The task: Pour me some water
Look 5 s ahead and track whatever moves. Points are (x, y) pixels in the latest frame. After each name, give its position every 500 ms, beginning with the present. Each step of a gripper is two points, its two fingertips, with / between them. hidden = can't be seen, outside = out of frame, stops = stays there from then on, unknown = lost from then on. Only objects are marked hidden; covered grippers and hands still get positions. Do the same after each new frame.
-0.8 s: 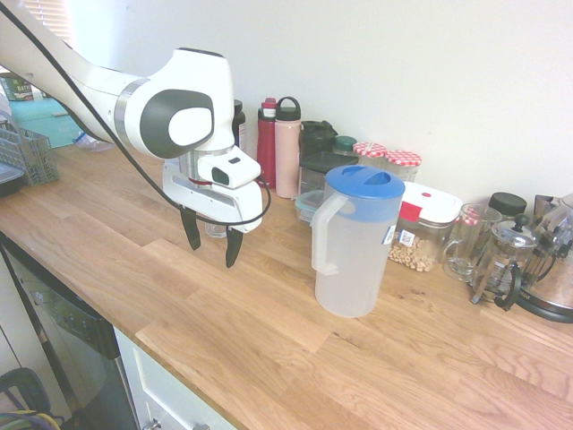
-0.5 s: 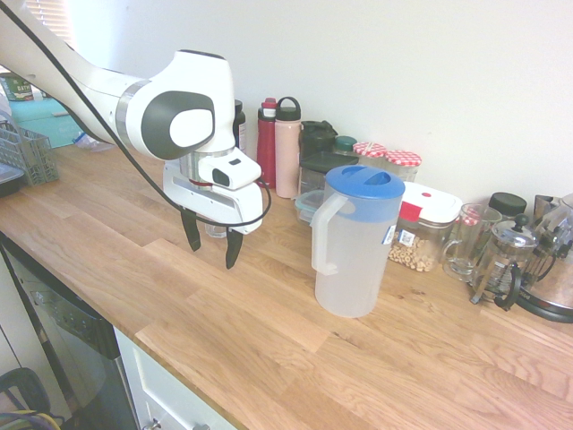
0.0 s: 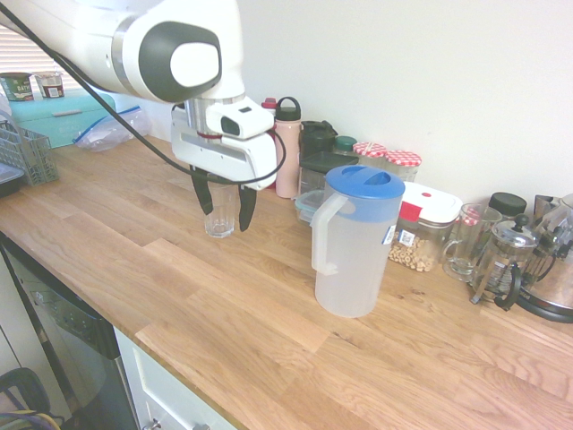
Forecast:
translucent pitcher with blue lid: (355, 240) (355, 240) (355, 240) (355, 240) (355, 239) (354, 238) (355, 235) (355, 218) (325, 179) (264, 162) (241, 178)
gripper: (243, 229)/(211, 214) (284, 174)/(247, 161) (331, 185)/(289, 167) (356, 230)/(312, 209) (361, 236)/(317, 216) (350, 232)/(323, 220) (340, 227)/(330, 223) (338, 223)/(334, 221) (320, 160)/(315, 159) (255, 144)/(251, 144) (241, 152)/(236, 153)

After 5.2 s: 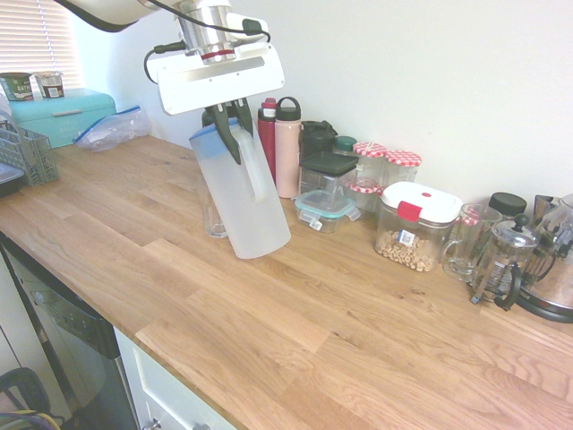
translucent pitcher with blue lid: (240, 186) (249, 199) (247, 203) (249, 200) (253, 195) (278, 179) (307, 192) (333, 218) (348, 218) (352, 221) (352, 225)
gripper: (248, 156)/(245, 157) (255, 163)/(252, 164) (249, 163)/(245, 164) (247, 157)/(244, 158) (249, 154)/(246, 156) (259, 141)/(255, 143) (315, 148)/(311, 150) (330, 200)/(326, 200) (338, 200)/(334, 200) (330, 211)/(327, 210) (331, 220)/(327, 218)

